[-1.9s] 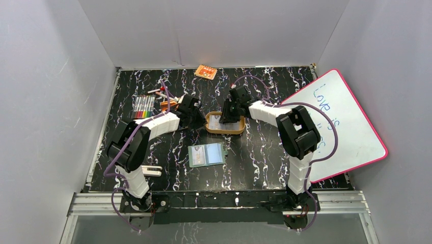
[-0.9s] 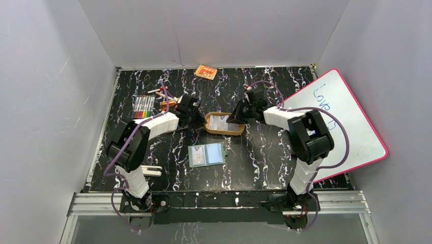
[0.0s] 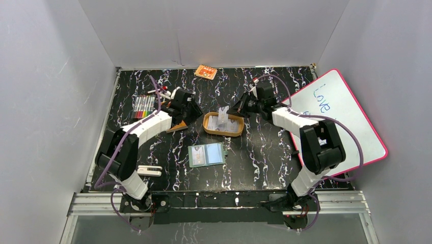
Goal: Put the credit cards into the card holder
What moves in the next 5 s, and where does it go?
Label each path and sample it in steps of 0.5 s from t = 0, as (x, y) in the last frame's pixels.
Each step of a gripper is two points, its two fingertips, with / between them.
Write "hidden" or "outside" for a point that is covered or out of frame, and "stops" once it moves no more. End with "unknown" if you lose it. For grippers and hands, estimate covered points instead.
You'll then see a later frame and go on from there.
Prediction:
white credit card: (223, 116) (229, 115) (223, 151) (223, 156) (224, 158) (222, 158) (221, 158) stops
robot's left gripper: (196, 119)/(203, 113) (189, 117)/(200, 110) (190, 151)/(200, 146) (194, 156)/(205, 152) (191, 160)/(201, 157) (191, 161)/(201, 157) (193, 154)/(204, 150) (199, 154)/(208, 151) (203, 155)/(207, 154) stops
robot's right gripper: (228, 112)/(228, 112) (233, 113)/(233, 113) (226, 146)/(226, 146) (228, 152)/(228, 152) (228, 154)/(228, 154) (225, 154)/(225, 154) (224, 153)/(224, 153) (224, 153)/(224, 153) (224, 153)/(224, 153) (225, 151)/(225, 151) (225, 149)/(225, 149)

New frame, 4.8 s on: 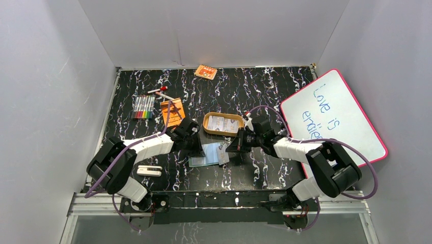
white credit card: (223, 154) (221, 156) (215, 156) (210, 156) (206, 156) stops
robot's left gripper: (204, 155)/(205, 155) (204, 155)/(205, 155) (200, 155)/(207, 153) (194, 150)/(205, 147) (194, 149)/(202, 147) (194, 157)/(197, 156) (193, 156)/(196, 155) (191, 155)/(196, 154) (189, 157)/(194, 155) stops
robot's right gripper: (226, 150)/(226, 150) (224, 151)/(224, 151) (220, 149)/(220, 149) (214, 150)/(214, 150) stops

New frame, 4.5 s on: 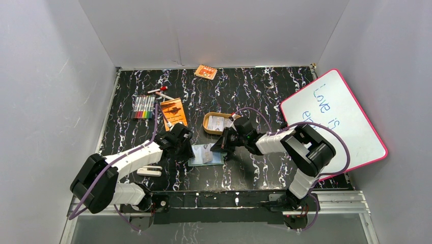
white credit card: (207, 154) (206, 154) (206, 154) (204, 154) (201, 154) (198, 155) stops
robot's left gripper: (188, 158)/(194, 156) (187, 158)/(193, 156) (183, 158)/(189, 156) (186, 158)/(190, 157) (186, 158)/(191, 157) (186, 159)/(192, 157) (188, 160)/(193, 158) (187, 160)/(192, 159) (184, 159)/(191, 156) (180, 157)/(191, 152) (176, 157)/(188, 151)
robot's right gripper: (211, 149)/(211, 149) (210, 149)/(210, 149) (210, 149)/(210, 149) (209, 151)/(209, 151) (205, 151)/(205, 151) (201, 151)/(204, 152) (198, 152)/(202, 154) (195, 152)/(200, 154) (195, 149)/(209, 150) (209, 139)/(224, 136) (219, 148)/(231, 147)

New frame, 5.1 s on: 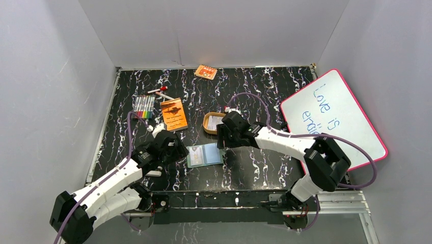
robot's left gripper: (175, 157)/(187, 151) (174, 159)/(186, 153) (174, 159)/(186, 153) (174, 160)/(185, 154) (178, 164)/(188, 159) (185, 163)/(191, 161) (191, 165)/(193, 165) (185, 161)/(190, 158) (177, 157)/(182, 154) (176, 158)/(181, 154) (174, 158)/(179, 155)
robot's right gripper: (218, 146)/(230, 145) (219, 147)/(227, 145) (223, 150)/(229, 148) (228, 152)/(228, 152) (228, 152)/(228, 152) (216, 146)/(216, 146) (204, 149)/(204, 149) (197, 148)/(197, 148) (192, 152)/(192, 152) (188, 155)/(188, 155) (183, 156)/(193, 154)

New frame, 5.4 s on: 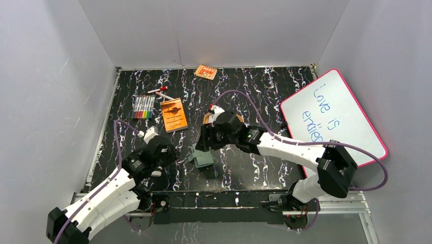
robot's left gripper: (174, 156)/(180, 153) (182, 157)/(191, 152) (183, 160)/(193, 153) (191, 154)/(196, 150) (198, 154)/(199, 154) (195, 156)/(196, 156) stops
robot's right gripper: (196, 147)/(206, 144) (206, 159)/(217, 156) (202, 157)/(213, 153) (202, 157)/(213, 153) (202, 157)/(213, 153) (199, 159)/(212, 155) (204, 157)/(215, 158) (204, 155)/(213, 158) (201, 154)/(206, 155) (201, 155)/(203, 156) (199, 156)/(200, 157)

